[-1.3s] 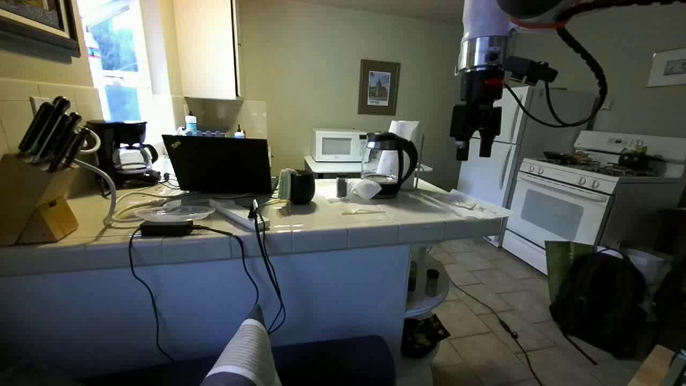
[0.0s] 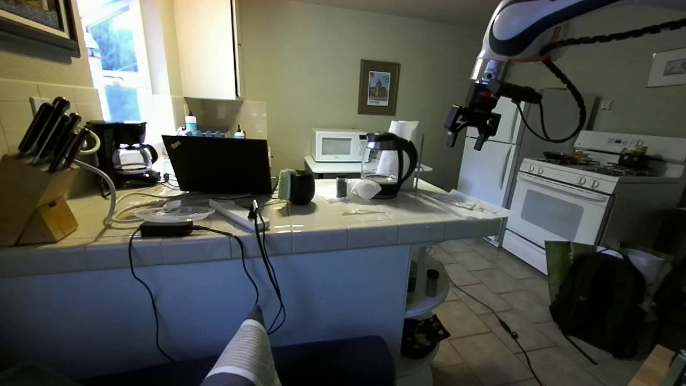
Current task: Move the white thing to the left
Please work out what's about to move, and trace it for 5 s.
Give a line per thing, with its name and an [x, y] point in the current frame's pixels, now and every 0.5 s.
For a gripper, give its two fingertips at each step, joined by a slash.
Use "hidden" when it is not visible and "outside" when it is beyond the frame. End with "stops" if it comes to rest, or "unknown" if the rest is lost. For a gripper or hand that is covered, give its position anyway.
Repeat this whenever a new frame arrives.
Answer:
clear bag of white plastic cutlery: [457, 202] [457, 202] [457, 202] [457, 202] [457, 202] [457, 202] [456, 202] [452, 199] [443, 191] [427, 186] [409, 195]
gripper: [477, 150]/[452, 147] [475, 163]/[451, 162] [479, 169]/[456, 169] [481, 169]/[458, 170] [478, 184]/[459, 189] [462, 196]/[446, 201] [458, 200]/[448, 204] [451, 198]/[449, 198] [442, 188]/[440, 189] [425, 185]/[423, 185] [406, 194]/[404, 194]

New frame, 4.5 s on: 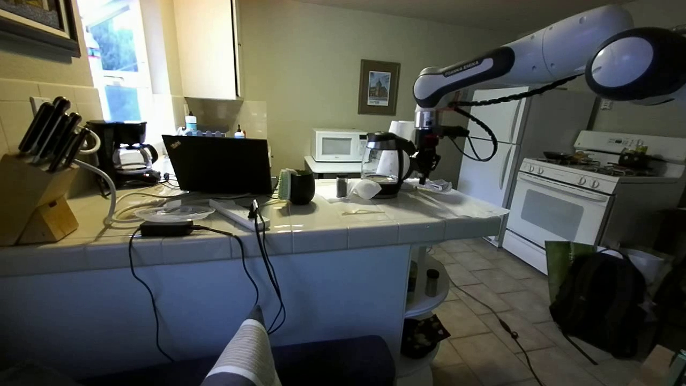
clear bag of white plastic cutlery: [428, 186] [410, 194] [390, 204] [362, 216] [337, 218] [326, 218] stops
gripper: [426, 184]/[424, 185] [407, 193]/[406, 193] [386, 206]/[386, 207] [358, 216]/[358, 217] [334, 217]/[333, 219] [325, 211]/[323, 217] [343, 181]/[332, 192] [394, 161]/[378, 166] [431, 160]/[411, 158] [469, 158]/[450, 153] [495, 161]/[478, 158]

